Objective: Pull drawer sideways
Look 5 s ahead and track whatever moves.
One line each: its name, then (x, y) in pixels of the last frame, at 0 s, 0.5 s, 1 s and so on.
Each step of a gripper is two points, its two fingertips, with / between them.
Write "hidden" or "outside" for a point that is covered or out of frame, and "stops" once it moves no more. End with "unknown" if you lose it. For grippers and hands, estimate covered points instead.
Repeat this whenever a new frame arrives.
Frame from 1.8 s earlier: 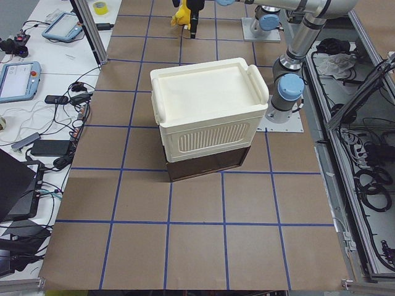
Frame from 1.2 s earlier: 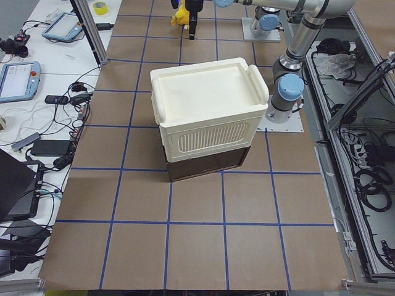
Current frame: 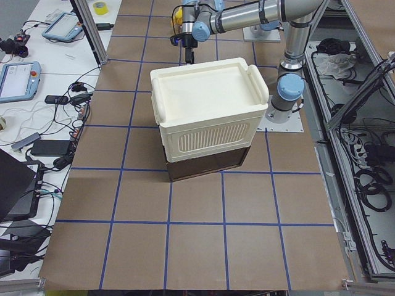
black robot gripper: (189, 68)/(189, 65) (189, 79)/(189, 76) (188, 90)/(188, 86) (188, 100)/(187, 96) (187, 103)/(187, 99) (187, 106)/(187, 102) (187, 108)/(186, 104) stops

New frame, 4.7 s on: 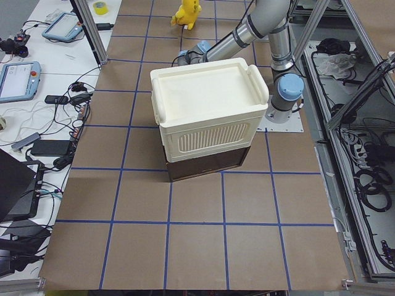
black robot gripper: (186, 108)/(186, 106) (186, 108)/(186, 106) (186, 108)/(186, 106) (186, 107)/(185, 105) (186, 105)/(185, 103) (185, 103)/(185, 101) (184, 100)/(183, 98) (183, 97)/(182, 95) (182, 94)/(181, 92) (181, 92)/(180, 90) (180, 89)/(179, 87)

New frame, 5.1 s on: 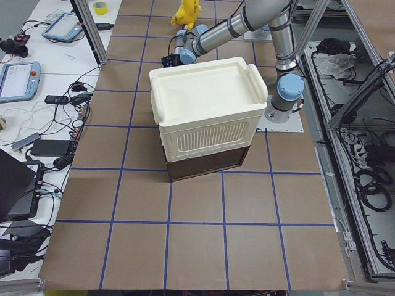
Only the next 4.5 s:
black robot gripper: (180, 89)/(179, 87) (179, 88)/(178, 86) (178, 87)/(178, 84) (177, 82)/(177, 79) (177, 76)/(176, 73) (177, 69)/(177, 66) (183, 55)/(182, 53) (187, 46)/(187, 43) (190, 42)/(190, 40) (193, 39)/(193, 37)

